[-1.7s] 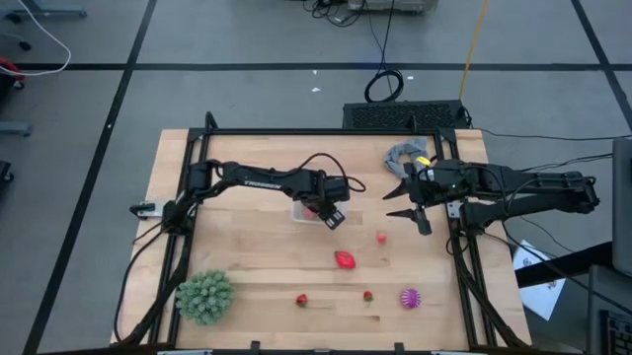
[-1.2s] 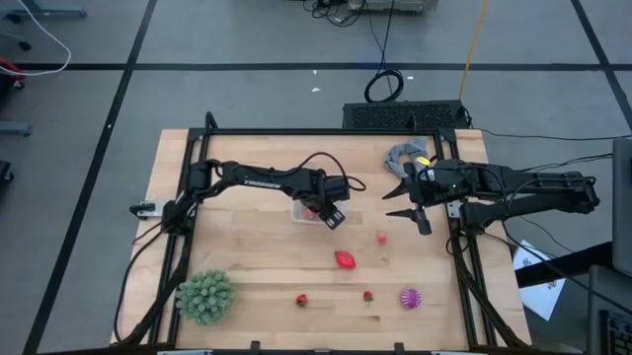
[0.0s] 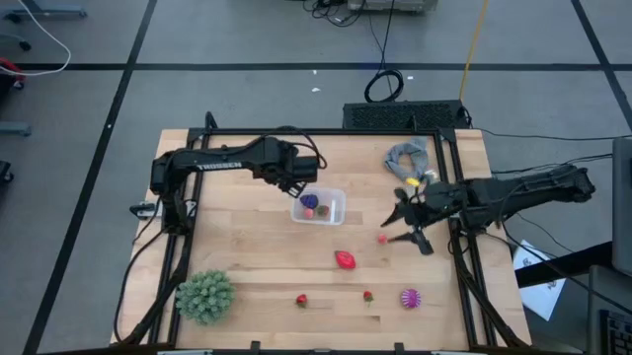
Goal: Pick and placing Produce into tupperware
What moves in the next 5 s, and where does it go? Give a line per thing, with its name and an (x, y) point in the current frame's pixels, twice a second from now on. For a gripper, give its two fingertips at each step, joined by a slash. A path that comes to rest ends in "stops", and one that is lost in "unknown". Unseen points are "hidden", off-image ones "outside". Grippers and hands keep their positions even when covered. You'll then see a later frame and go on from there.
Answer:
small pink fruit: (381, 238) hidden hidden hidden hidden hidden hidden hidden (327, 198) hidden hidden
robot's left gripper: (268, 169)/(281, 178) (265, 162)/(278, 171) (260, 150)/(272, 160) (235, 128)/(250, 134) (228, 126)/(244, 132) (229, 126)/(244, 132) (229, 126)/(244, 132) (227, 124)/(243, 130) (223, 119)/(239, 126) stops
robot's right gripper: (386, 241)/(380, 228) (385, 250)/(382, 238) (388, 243)/(386, 231) (383, 246)/(381, 234) (379, 247)/(377, 236) (380, 245)/(379, 237) (379, 244)/(378, 237) (357, 239)/(354, 232) (328, 206)/(326, 199) (322, 209)/(321, 202) (329, 208)/(328, 201)

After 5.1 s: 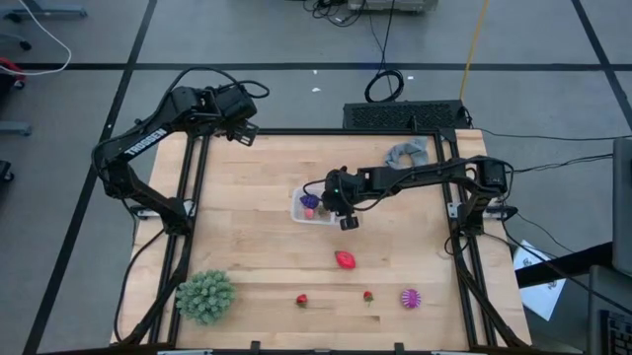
robot's right gripper: (330, 208)/(329, 201) (330, 210)/(328, 203) (330, 206)/(329, 200) (330, 206)/(329, 200) (330, 207)/(328, 199) (328, 206)/(325, 196) (346, 246)/(342, 235) (350, 263)/(349, 251) (347, 265)/(346, 255) (339, 267)/(338, 256) (337, 265)/(337, 254)

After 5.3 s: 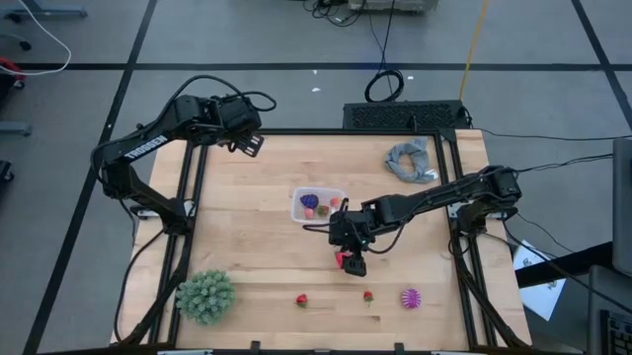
robot's right gripper: (341, 267)/(341, 252) (342, 269)/(341, 253) (342, 265)/(343, 249) (346, 259)/(347, 240) (340, 257)/(342, 240) (340, 258)/(342, 240) (335, 260)/(337, 242) (342, 267)/(341, 249) (341, 265)/(343, 247) stops

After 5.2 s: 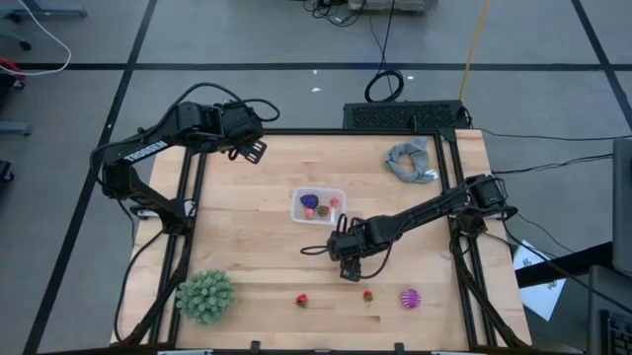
large red strawberry: hidden hidden hidden (337, 245) (327, 216) stops
robot's right gripper: (344, 262)/(348, 246) (346, 262)/(350, 247) (347, 262)/(350, 249) (335, 255)/(336, 240) (325, 219)/(326, 205) stops

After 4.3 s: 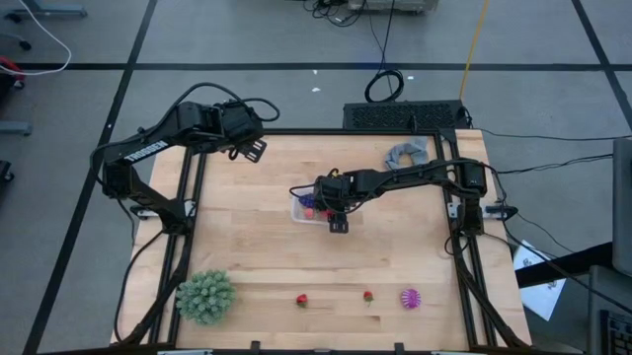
robot's left gripper: (234, 128)/(249, 137) (231, 137)/(245, 146) (228, 133)/(242, 143) (232, 138)/(245, 149) (275, 192)/(284, 205) (288, 263)/(294, 279) (294, 289)/(296, 307) (298, 284)/(305, 299) (292, 294)/(304, 304) stops
robot's right gripper: (328, 216)/(328, 203) (328, 217)/(328, 202) (326, 216)/(323, 196) (334, 206)/(334, 183) (348, 213)/(345, 188) stops

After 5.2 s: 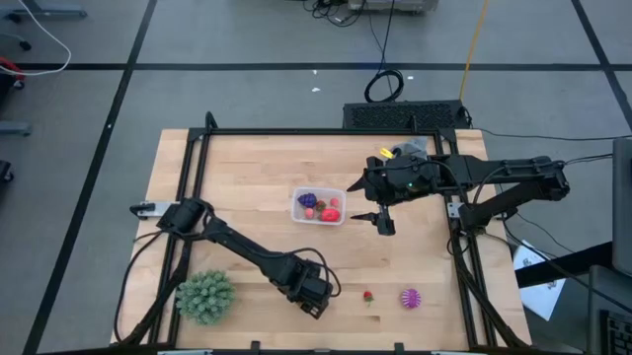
robot's left gripper: (296, 296)/(308, 306) (296, 298)/(308, 308) (300, 297)/(308, 304) (302, 297)/(308, 304) (297, 279)/(304, 286) (295, 217)/(303, 223) (314, 189)/(320, 195) (308, 199)/(313, 206) (303, 203)/(308, 209) stops

